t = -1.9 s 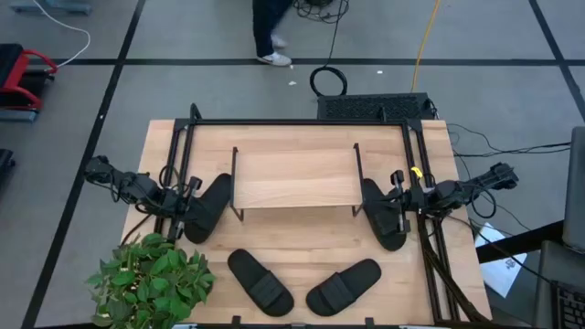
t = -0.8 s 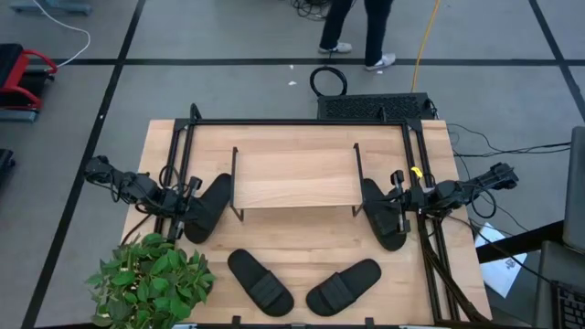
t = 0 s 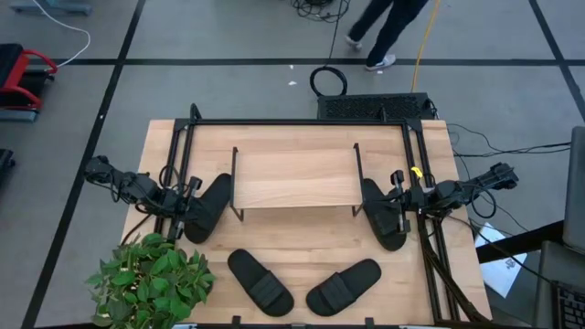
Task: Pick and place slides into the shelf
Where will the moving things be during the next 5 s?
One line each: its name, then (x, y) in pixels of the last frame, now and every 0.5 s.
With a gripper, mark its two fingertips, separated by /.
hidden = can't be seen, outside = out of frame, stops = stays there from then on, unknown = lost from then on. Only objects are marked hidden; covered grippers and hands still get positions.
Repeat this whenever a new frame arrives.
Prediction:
robot's left gripper: (215, 217)/(214, 218) (215, 217)/(214, 218) (215, 217)/(214, 218) (215, 217)/(214, 218) (215, 217)/(214, 218) (215, 217)/(214, 218) (215, 217)/(214, 218) (211, 213)/(211, 215) (213, 195)/(213, 197) stops
robot's right gripper: (369, 204)/(369, 204) (369, 204)/(369, 204) (369, 204)/(369, 204) (369, 204)/(369, 204) (369, 204)/(369, 204) (369, 204)/(369, 204) (370, 204)/(370, 204) (373, 198)/(373, 198) (392, 160)/(394, 154) (393, 176)/(398, 168) (384, 199)/(386, 189)

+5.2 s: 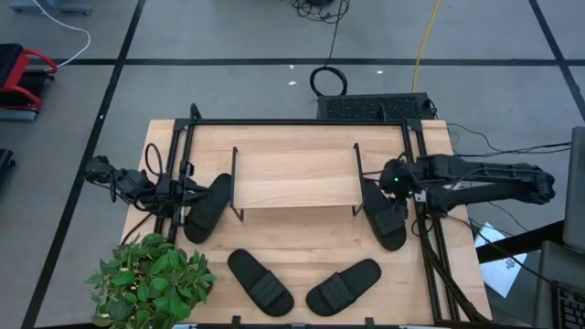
black slide sandal: (383, 214) (383, 214) (383, 214) (383, 214) (385, 218) (391, 211) (398, 194) (390, 183) (368, 177) (341, 172) (339, 176)
robot's right gripper: (384, 203)/(386, 194) (383, 213)/(384, 205) (385, 216)/(386, 207) (388, 218)/(390, 210) (390, 223)/(391, 218) (395, 219)/(395, 219) (401, 204)/(401, 204) (398, 195)/(398, 195) (362, 188)/(362, 188) (342, 178)/(342, 178) (344, 180)/(344, 180)

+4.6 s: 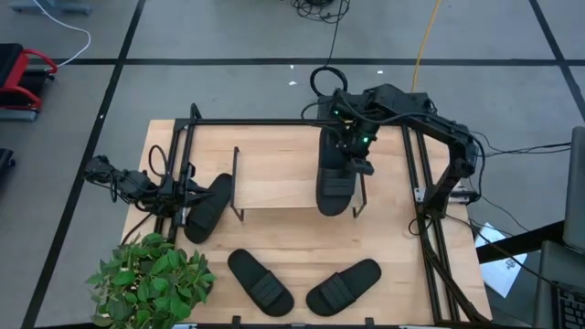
robot's left gripper: (216, 192)/(216, 194) (216, 192)/(216, 194) (216, 193)/(216, 194) (216, 193)/(216, 194) (216, 193)/(216, 194) (216, 193)/(216, 194) (207, 185)/(207, 187) (207, 177)/(207, 177) (187, 169)/(187, 169) (171, 139)/(171, 139) (208, 230)/(208, 230)
robot's right gripper: (342, 176)/(342, 176) (345, 181)/(345, 181) (347, 178)/(347, 178) (346, 178)/(346, 171) (347, 165)/(346, 154) (354, 174)/(353, 173) (359, 206)/(358, 205) (384, 198)/(384, 198) (383, 200)/(383, 200) (379, 201)/(379, 201) (381, 210)/(381, 210)

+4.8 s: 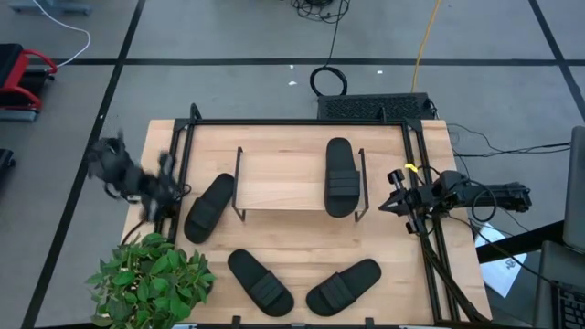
robot's left gripper: (191, 197)/(191, 197) (220, 217)/(220, 217) (223, 190)/(223, 190) (213, 168)/(213, 169) (205, 180)/(205, 194) (211, 194)/(207, 210) (211, 197)/(207, 212) (211, 198)/(209, 212) (211, 201)/(209, 215) (211, 203)/(209, 217) (209, 206)/(209, 212)

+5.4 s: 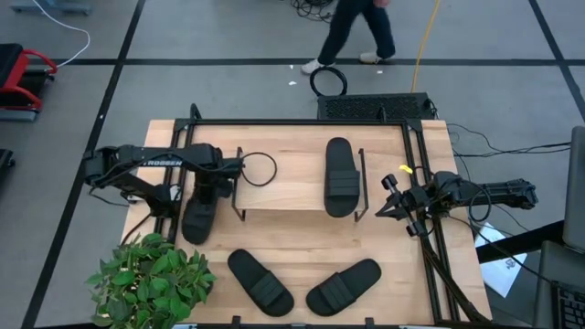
black slide sandal: (202, 207) (197, 186) (204, 178) (225, 179) (254, 177) (271, 172) (272, 176) stops
robot's left gripper: (202, 208)/(202, 208) (198, 191)/(198, 191) (203, 177)/(203, 177) (221, 192)/(221, 192) (248, 179)/(248, 179) (268, 176)/(268, 176) (273, 175)/(273, 175) (274, 172)/(274, 172) (279, 164)/(277, 174) (242, 168)/(240, 173) (197, 142)/(197, 143)

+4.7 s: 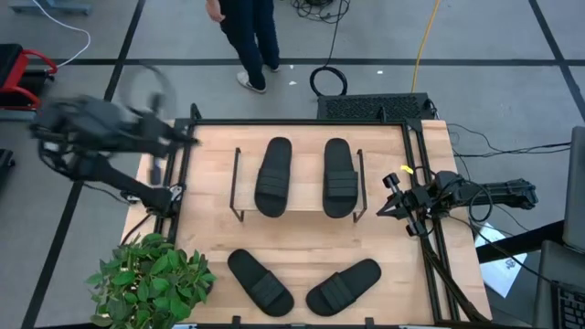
robot's left gripper: (203, 140)/(203, 141) (221, 186)/(221, 186) (244, 224)/(244, 224) (238, 237)/(238, 237) (234, 244)/(234, 244) (234, 244)/(234, 244) (238, 239)/(237, 240) stops
robot's right gripper: (378, 214)/(378, 214) (378, 214)/(378, 214) (375, 217)/(375, 217) (376, 219)/(376, 219) (377, 220)/(377, 220) (377, 220)/(377, 220) (379, 234)/(379, 234) (388, 259)/(385, 255) (366, 272)/(361, 259) (357, 283)/(356, 271) (352, 292)/(349, 280)

